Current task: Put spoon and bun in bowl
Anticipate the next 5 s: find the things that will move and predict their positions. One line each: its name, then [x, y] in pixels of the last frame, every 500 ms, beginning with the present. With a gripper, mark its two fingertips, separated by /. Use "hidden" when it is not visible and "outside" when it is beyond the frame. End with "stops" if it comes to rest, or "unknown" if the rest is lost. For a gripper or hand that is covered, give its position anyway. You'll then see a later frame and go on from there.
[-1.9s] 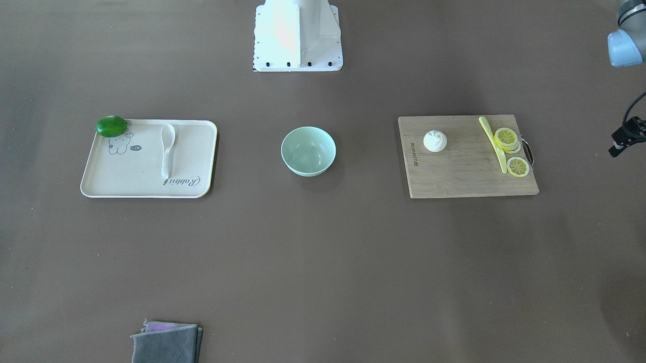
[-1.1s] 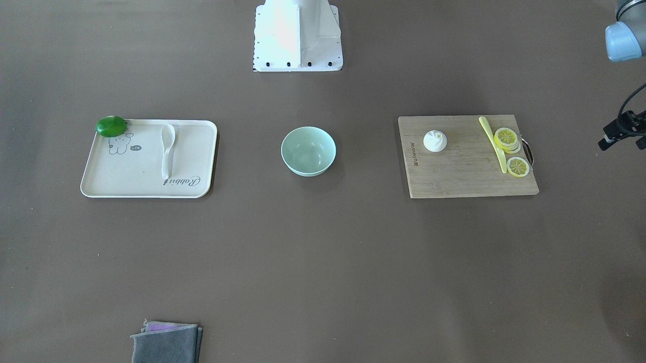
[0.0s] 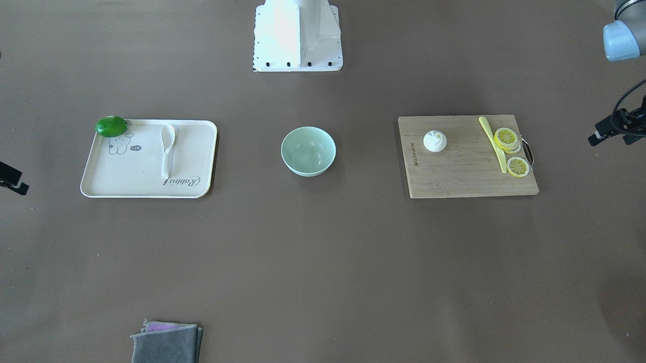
white ceramic spoon: [168, 148] [168, 148] [168, 148] [168, 148] [169, 148] [184, 145] [233, 140] [277, 144] [298, 152] [301, 160] [301, 160]
robot's left gripper: [625, 142]/[592, 143] [623, 144]/[590, 145] [622, 145]/[589, 145] [620, 145]/[588, 147] [618, 146]/[585, 148] [589, 153]/[557, 157] [519, 156]/[487, 161] [493, 151]/[461, 156] [475, 143]/[443, 149] [459, 136]/[428, 142] [446, 130]/[419, 136]
robot's right gripper: [24, 191]/outside [150, 179]/[115, 176] [184, 165]/[151, 164] [181, 163]/[154, 161] [172, 162]/[165, 161] [186, 159]/[179, 158] [231, 154]/[225, 153] [283, 154]/[278, 151] [297, 163]/[292, 159] [304, 164]/[282, 154] [284, 164]/[252, 150]

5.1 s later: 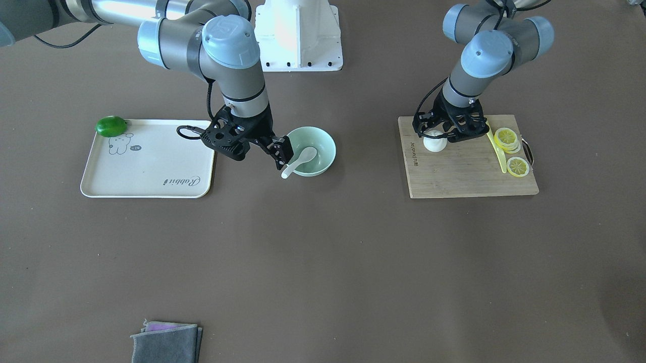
white steamed bun: [435, 141] [405, 138] [375, 135] [344, 132] [322, 141] [312, 145] stops
robot's left gripper: [444, 130]/[420, 135] [430, 133]/[422, 135] [394, 131]/[391, 132] [342, 124]/[339, 125] [313, 118]/[305, 120] [360, 121]/[331, 129] [449, 146]/[413, 148] [572, 153]/[530, 149] [626, 138]/[584, 134] [642, 135]/[600, 132] outside/[605, 132]
robot's right gripper: [281, 165]/[249, 151] [270, 170]/[237, 156] [245, 173]/[212, 158] [220, 171]/[187, 157] [209, 170]/[175, 157] [177, 179]/[140, 169] [106, 190]/[63, 183] [6, 202]/outside outside outside outside

